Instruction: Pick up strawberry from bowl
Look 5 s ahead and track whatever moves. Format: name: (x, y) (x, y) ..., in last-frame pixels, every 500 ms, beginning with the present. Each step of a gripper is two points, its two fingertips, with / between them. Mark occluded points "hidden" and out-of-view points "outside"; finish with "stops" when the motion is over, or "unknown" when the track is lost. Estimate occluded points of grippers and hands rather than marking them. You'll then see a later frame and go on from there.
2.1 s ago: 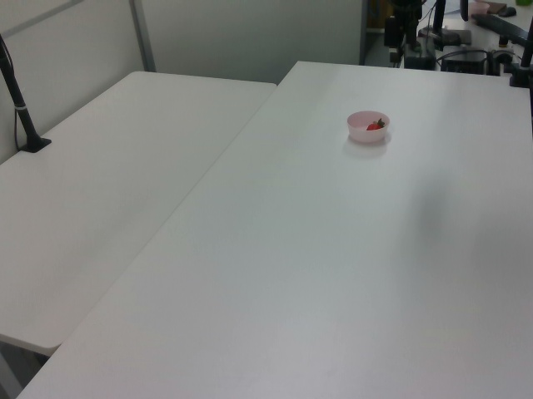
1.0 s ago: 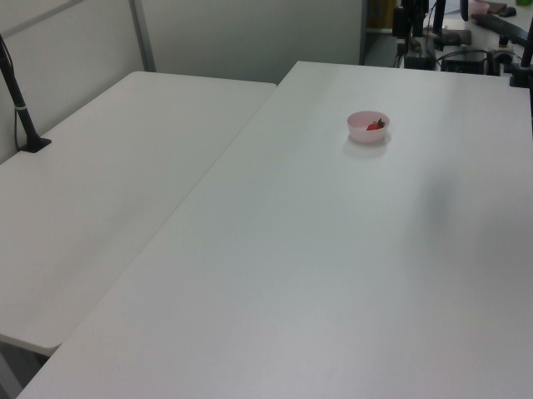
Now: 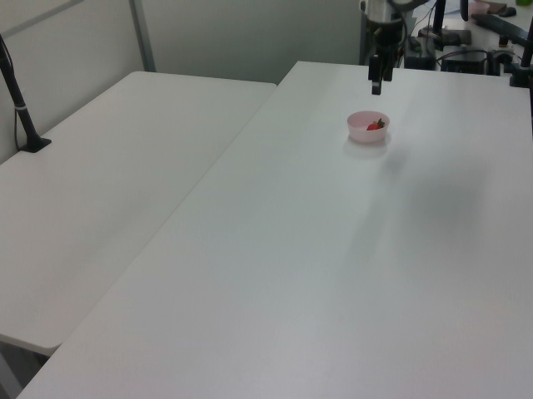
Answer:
gripper: (387, 82)/(376, 95) (388, 100)/(379, 111) (385, 108)/(377, 117) (379, 115)/(372, 123) (380, 119)/(373, 130) (381, 122)/(374, 135) (377, 124)/(371, 133) (375, 122)/(370, 130) (375, 121)/(370, 129) (376, 123)/(370, 133) (377, 127)/(371, 137)

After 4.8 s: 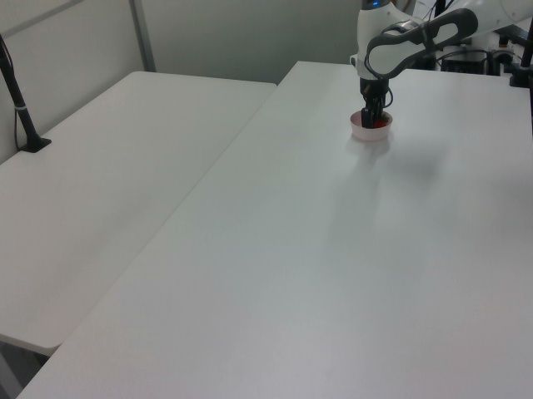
pink bowl: (371, 126) (371, 126) (371, 125) (371, 125) (372, 125) (372, 125) (373, 125) (373, 125) (373, 125) (377, 123) (384, 124)
gripper: (377, 126)/(370, 137) (377, 127)/(372, 136) (378, 113)/(373, 121) (382, 112)/(375, 123) (381, 120)/(374, 132) (379, 121)/(372, 132) (379, 123)/(372, 132) (377, 114)/(371, 123) (379, 113)/(371, 126) (384, 127)/(375, 137) (383, 125)/(377, 132)

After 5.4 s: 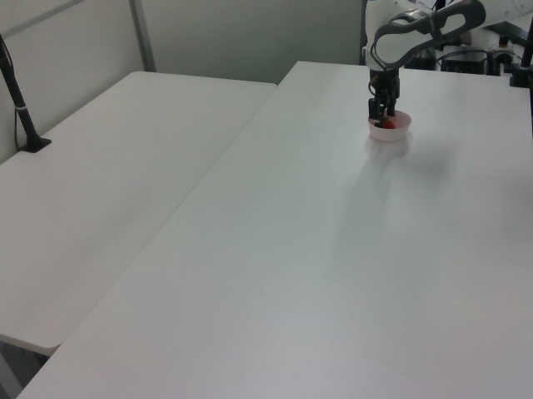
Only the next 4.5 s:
red strawberry: (386, 125) (388, 125) (391, 123) (393, 120) (391, 111) (404, 98) (415, 98) (414, 105) stops
gripper: (390, 117)/(379, 129) (398, 123)/(384, 134) (399, 126)/(388, 133) (397, 118)/(387, 124) (394, 112)/(385, 119) (400, 99)/(392, 106) (427, 88)/(418, 95) (415, 62)/(399, 76) (399, 39)/(385, 57) (403, 46)/(388, 65)

